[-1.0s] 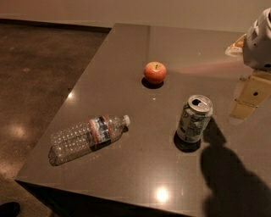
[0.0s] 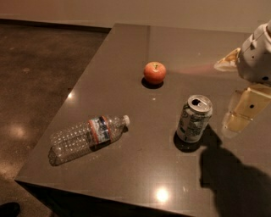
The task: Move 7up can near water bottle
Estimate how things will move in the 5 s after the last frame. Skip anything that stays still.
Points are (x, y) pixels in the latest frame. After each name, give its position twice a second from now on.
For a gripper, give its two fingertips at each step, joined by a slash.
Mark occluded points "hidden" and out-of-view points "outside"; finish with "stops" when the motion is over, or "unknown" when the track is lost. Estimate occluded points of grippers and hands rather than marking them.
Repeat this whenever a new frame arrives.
7up can: (194, 119) (194, 119) (194, 119) (194, 119) (193, 121) (191, 121) (182, 122) (169, 125) (156, 127) (146, 130) (138, 131)
robot gripper: (215, 67)/(227, 135) (203, 77)/(214, 147) (193, 82)/(202, 150) (191, 85)/(198, 144) (186, 102)/(191, 131) (183, 102)/(188, 130) (174, 102)/(180, 130) (160, 103)/(166, 134) (147, 106)/(153, 137) (138, 109)/(143, 139) (129, 111)/(134, 141)

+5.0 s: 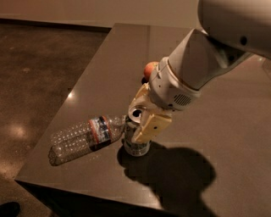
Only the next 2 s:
7up can: (138, 131) (132, 129) (130, 128) (129, 128) (129, 125)
robot gripper: (129, 111)/(134, 141) (121, 110)/(127, 139) (118, 109)/(123, 138) (119, 103)/(126, 143) (123, 84)/(134, 157)

